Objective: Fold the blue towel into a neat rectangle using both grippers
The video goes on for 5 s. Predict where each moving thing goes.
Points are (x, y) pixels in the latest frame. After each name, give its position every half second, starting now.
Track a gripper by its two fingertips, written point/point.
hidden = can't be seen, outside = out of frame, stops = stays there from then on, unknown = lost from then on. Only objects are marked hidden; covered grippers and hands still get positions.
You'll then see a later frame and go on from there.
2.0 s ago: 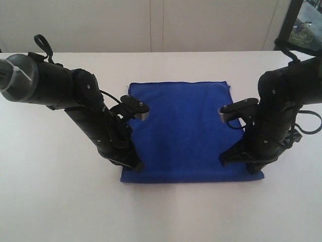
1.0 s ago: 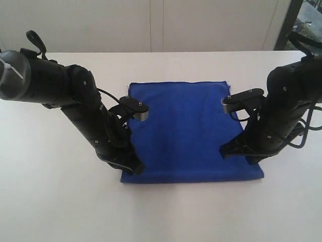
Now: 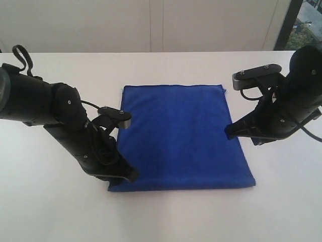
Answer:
blue towel: (177, 139) (173, 142) (169, 146) (169, 146) (169, 146) (169, 146) (169, 147) (170, 153) (168, 137) (168, 132) (168, 125)
robot's left gripper: (116, 185)/(118, 185) (107, 191)/(109, 192) (116, 168)/(117, 170) (103, 186)/(104, 198) (100, 190)/(99, 211) (103, 193)/(102, 216) (106, 199)/(106, 202) (97, 203)/(97, 207) (104, 153)/(104, 156) (106, 124)/(107, 126) (110, 102)/(112, 104)
robot's right gripper: (255, 141)/(255, 141) (254, 138)/(254, 138) (254, 142)/(254, 142) (237, 183)/(240, 173) (238, 200)/(238, 179) (238, 205)/(238, 184) (237, 196)/(237, 190) (243, 200)/(243, 195) (238, 157)/(238, 153) (228, 109)/(229, 106) (222, 97)/(224, 95)

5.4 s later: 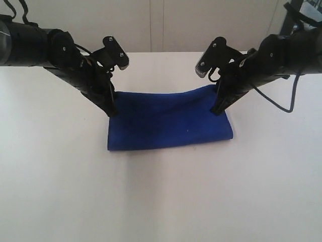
robot's left gripper: (114, 95)/(116, 97) (112, 91)/(114, 93) (115, 90)/(117, 92) (109, 85)/(123, 101) (117, 78)/(118, 78) (121, 95)/(122, 96) (124, 101)/(126, 102) stops
robot's right gripper: (216, 92)/(218, 90) (213, 92)/(214, 90) (209, 97)/(215, 90) (206, 91)/(218, 80) (211, 83)/(211, 83) (206, 112)/(207, 112) (209, 123)/(209, 123) (223, 132)/(223, 132) (193, 104)/(193, 104) (192, 126)/(192, 126) (201, 117)/(202, 117)

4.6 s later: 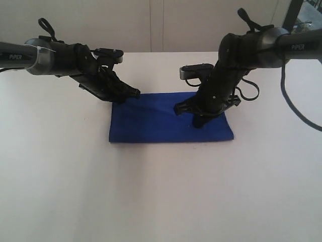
blue towel: (170, 118) (170, 118) (169, 118) (167, 119) (167, 119) (166, 118) (165, 118) (165, 118) stops
robot's left gripper: (124, 102)/(126, 102) (124, 102)/(126, 102) (123, 103)/(125, 103) (115, 81)/(117, 82) (119, 129)/(121, 129) (114, 137)/(116, 137) (110, 132)/(111, 133) (109, 130)/(111, 130) (114, 127)/(116, 128) (113, 136)/(114, 136) (110, 134)/(111, 135)
robot's right gripper: (197, 128)/(197, 128) (201, 107)/(201, 107) (203, 120)/(203, 120) (211, 107)/(211, 106) (215, 118)/(215, 118) (216, 121)/(216, 121) (215, 121)/(216, 121) (215, 120)/(215, 120) (215, 119)/(215, 119) (215, 119)/(215, 119) (208, 120)/(209, 120)

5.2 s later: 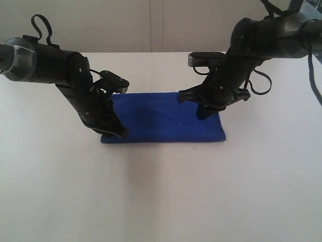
robot's left gripper: (110, 134)/(111, 135) (110, 134)/(111, 135) (110, 134)/(112, 134) (110, 134)/(112, 134) (110, 134)/(112, 134) (110, 133)/(112, 134) (110, 133)/(112, 134) (109, 124)/(110, 125) (109, 130)/(110, 131) (106, 137)/(108, 138) (102, 118)/(104, 118)
robot's right gripper: (199, 118)/(199, 118) (208, 132)/(208, 132) (205, 126)/(205, 126) (190, 130)/(190, 130) (210, 133)/(210, 133) (230, 132)/(230, 132) (229, 104)/(229, 104) (223, 100)/(223, 100) (221, 100)/(221, 100) stops

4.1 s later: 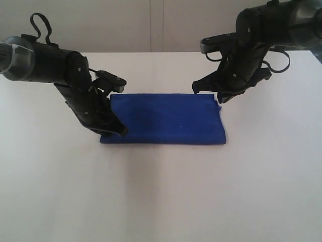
robot's left gripper: (108, 133)/(110, 134) (107, 137)/(108, 137) (91, 105)/(93, 105) (43, 104)/(45, 104) (40, 104)/(42, 104) (42, 96)/(44, 95) stops
robot's right gripper: (221, 100)/(221, 100) (221, 100)/(221, 100) (222, 95)/(222, 95) (226, 90)/(226, 90) (211, 88)/(211, 88) (204, 90)/(214, 91) (204, 97)/(207, 98) (206, 83)/(207, 83) stops

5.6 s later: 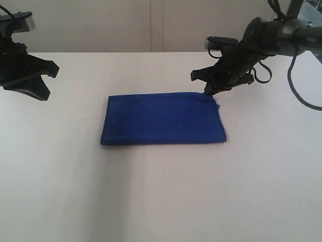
robot's right gripper: (206, 93)/(207, 93) (200, 79)/(210, 79) (208, 99)/(208, 99) (216, 91)/(216, 91) (252, 104)/(252, 104) outside outside outside outside outside outside

